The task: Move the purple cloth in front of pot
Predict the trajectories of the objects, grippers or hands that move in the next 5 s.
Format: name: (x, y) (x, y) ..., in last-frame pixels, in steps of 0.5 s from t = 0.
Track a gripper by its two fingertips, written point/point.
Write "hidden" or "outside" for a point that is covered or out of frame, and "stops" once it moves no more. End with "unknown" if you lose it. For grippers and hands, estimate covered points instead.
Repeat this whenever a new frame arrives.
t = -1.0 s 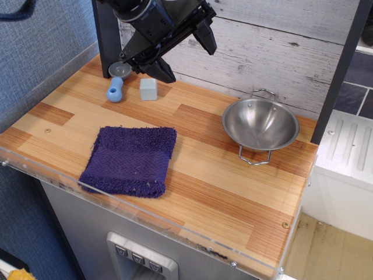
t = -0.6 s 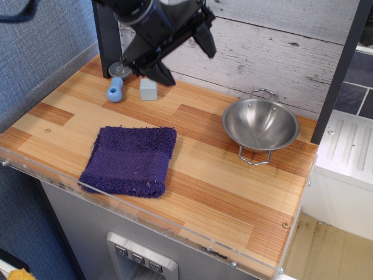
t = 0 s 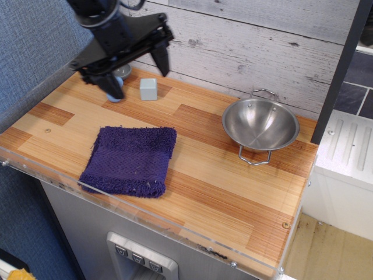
purple cloth: (130, 161) (130, 161) (130, 161) (130, 161) (132, 159) (143, 165) (185, 189) (214, 205) (224, 208) stops
black robot gripper: (119, 99)/(166, 76) (91, 124)/(139, 108) (86, 151)/(134, 139) (92, 164)/(138, 155) (97, 165)/(141, 157) (108, 170)/(152, 163) (147, 189)/(194, 187) (174, 202)/(222, 203) (182, 208)/(232, 213) (182, 166)/(237, 167) (182, 140)/(240, 139)

